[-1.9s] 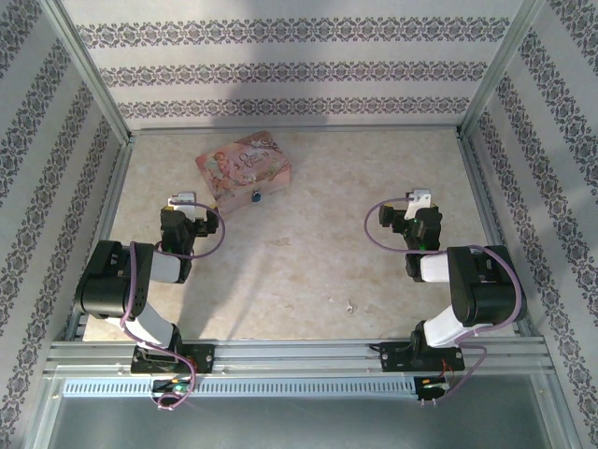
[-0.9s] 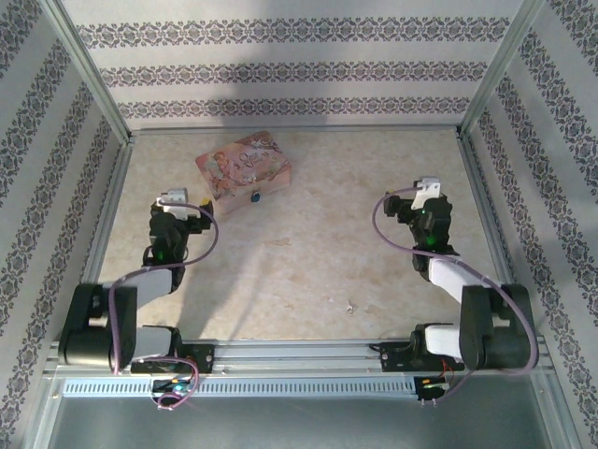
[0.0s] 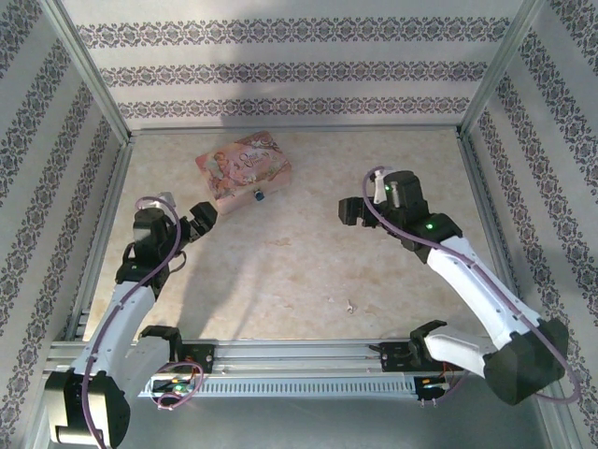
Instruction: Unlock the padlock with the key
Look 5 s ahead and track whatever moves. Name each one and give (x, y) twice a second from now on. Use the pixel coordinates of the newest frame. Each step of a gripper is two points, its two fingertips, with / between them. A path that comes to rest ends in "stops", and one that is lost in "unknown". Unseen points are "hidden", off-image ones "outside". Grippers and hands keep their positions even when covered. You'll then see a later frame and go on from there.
small silver key: (350, 308) hidden hidden hidden hidden hidden hidden (308, 221) (298, 218) stops
robot's left gripper: (188, 222)/(211, 208) (205, 248)/(222, 229) (205, 248)/(222, 228) (205, 249)/(222, 229) (204, 247)/(221, 227) (204, 245)/(221, 226) (230, 234)/(245, 217) (265, 219)/(270, 198) (302, 219)/(297, 200) (302, 213)/(296, 199) (301, 211)/(296, 201)
robot's right gripper: (344, 205)/(376, 203) (326, 249)/(352, 242) (339, 300)/(354, 294) (346, 314)/(356, 310) (348, 314)/(353, 312) (351, 309)/(351, 309) (340, 262)/(340, 262) (321, 226)/(322, 226) (300, 220)/(300, 220) stops

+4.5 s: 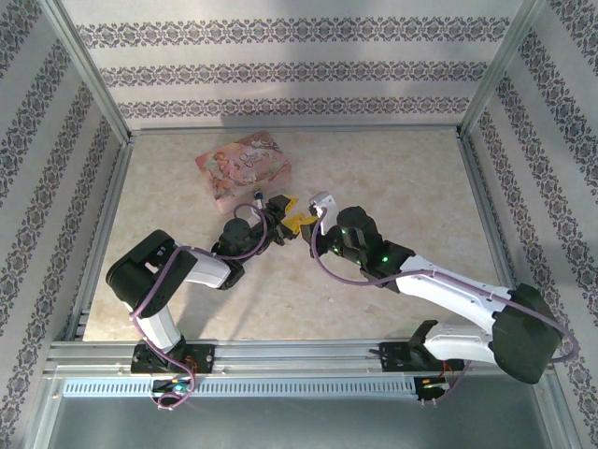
small silver key: (299, 218) (297, 217) (295, 213) (293, 203) (293, 201) (296, 207) (299, 209) (298, 208) (297, 208) (298, 209) (304, 214)
robot's left gripper: (302, 213)/(296, 199) (301, 211)/(296, 201) (298, 207)/(297, 204) (297, 204)/(297, 204) (290, 177)/(290, 177) (300, 194)/(301, 194) (303, 193)/(303, 193) (303, 193)/(303, 193) (303, 194)/(303, 194) (300, 194)/(301, 194) (267, 181)/(284, 182)
robot's right gripper: (301, 223)/(301, 223) (300, 221)/(300, 221) (299, 219)/(299, 219) (303, 217)/(308, 215) (322, 212)/(337, 205) (309, 212)/(317, 206) (301, 212)/(306, 208) (295, 212)/(299, 210) (296, 211)/(297, 210) (296, 210)/(296, 210) (306, 217)/(306, 217)

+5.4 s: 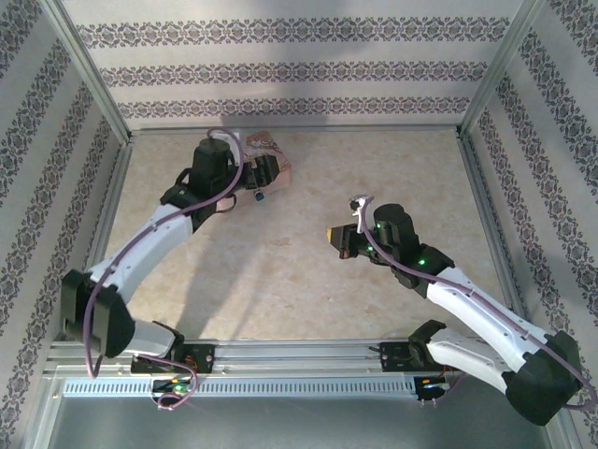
pink illustrated tin box: (244, 171) (244, 171) (244, 171) (255, 176) (266, 181) (288, 193) (312, 200) (322, 197) stops
small blue padlock: (259, 195) (258, 196) (257, 196) (257, 203) (257, 210) hidden hidden (306, 224) stops
small silver key: (328, 228) (337, 235) (346, 241) (353, 241) (361, 241) (371, 239) (378, 240) (377, 243) (363, 235) (338, 215) (325, 204)
robot's left gripper: (248, 166)/(274, 163) (262, 156)/(288, 155) (267, 154)/(294, 155) (268, 159)/(294, 161) (282, 178)/(308, 185) (300, 204)/(327, 212) (328, 211)/(354, 219) (344, 200)/(370, 210) (303, 190)/(330, 201) (274, 227)/(296, 230) (285, 230)/(303, 233)
robot's right gripper: (329, 231)/(329, 231) (344, 242)/(344, 242) (348, 248)/(349, 248) (349, 248)/(350, 248) (361, 247)/(361, 247) (371, 246)/(371, 246) (380, 247)/(380, 247) (379, 249)/(380, 249) (367, 245)/(367, 245) (338, 220)/(338, 220) (325, 206)/(325, 206)

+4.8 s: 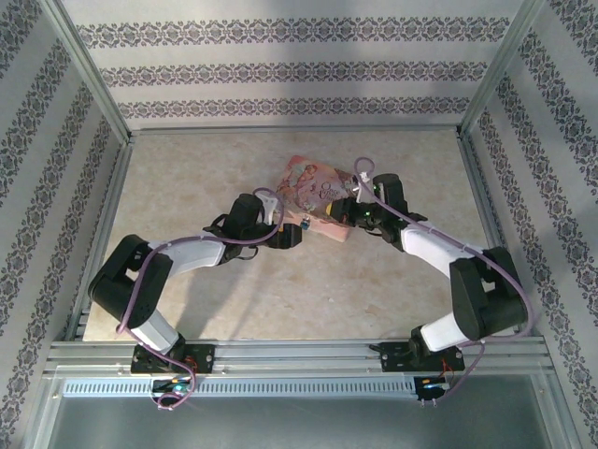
robot's left gripper: (282, 231)/(301, 233) (288, 233)/(304, 235) (291, 232)/(306, 236) (297, 223)/(311, 227) (302, 224)/(312, 228) (304, 224)/(313, 227) (306, 224)/(314, 224) (307, 224)/(314, 223) (309, 222)/(316, 221) stops

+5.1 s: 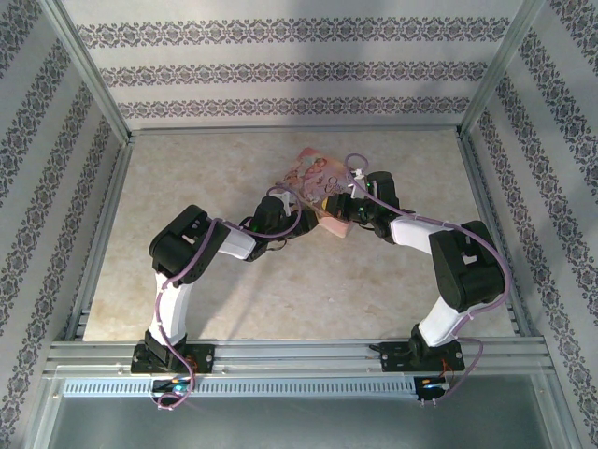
small silver key: (323, 199) (323, 199) (325, 218) (327, 237) (327, 245) (325, 237) (324, 233) (323, 231) (321, 229) stops
robot's right gripper: (323, 205)/(323, 205) (324, 204)/(324, 204) (332, 212)/(332, 212) (328, 255)/(328, 254) (329, 248)/(329, 248) (328, 241)/(328, 241) (326, 236)/(326, 236) (324, 234)/(325, 234) (324, 233)/(324, 233) (323, 231)/(323, 231) (321, 228)/(321, 228)

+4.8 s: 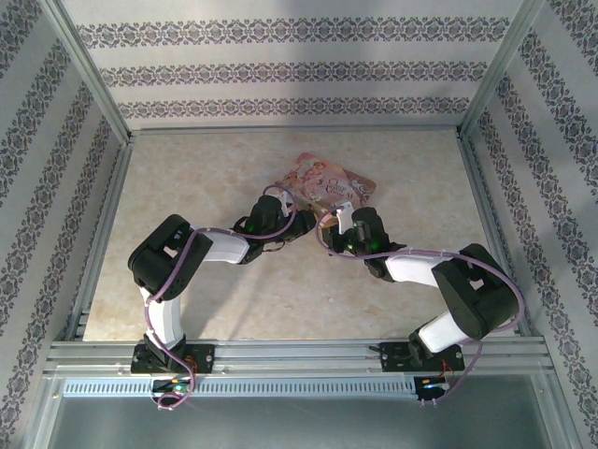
pink illustrated tin box: (324, 192) (320, 190) (320, 189) (318, 189) (316, 187) (314, 186) (313, 185) (312, 185) (311, 188) (310, 191) (311, 194)
small silver key: (320, 226) (319, 224) (318, 223) (318, 223) (317, 221) (315, 219) (314, 218) (311, 219) (308, 229) (308, 233) (309, 236)
robot's left gripper: (313, 223)/(317, 220) (311, 221)/(316, 218) (311, 221)/(315, 218) (311, 221)/(315, 218) (309, 221)/(314, 218) (309, 221)/(314, 219) (309, 219)/(314, 217) (307, 220)/(311, 217) (302, 231)/(309, 227) (275, 223)/(285, 216) (251, 224)/(261, 215)
robot's right gripper: (322, 229)/(322, 229) (320, 226)/(320, 226) (320, 226)/(320, 226) (320, 225)/(320, 225) (319, 224)/(319, 224) (318, 223)/(318, 223) (316, 220)/(316, 220) (313, 221)/(313, 221) (309, 231)/(309, 231) (310, 234)/(310, 233) (310, 237)/(310, 237)

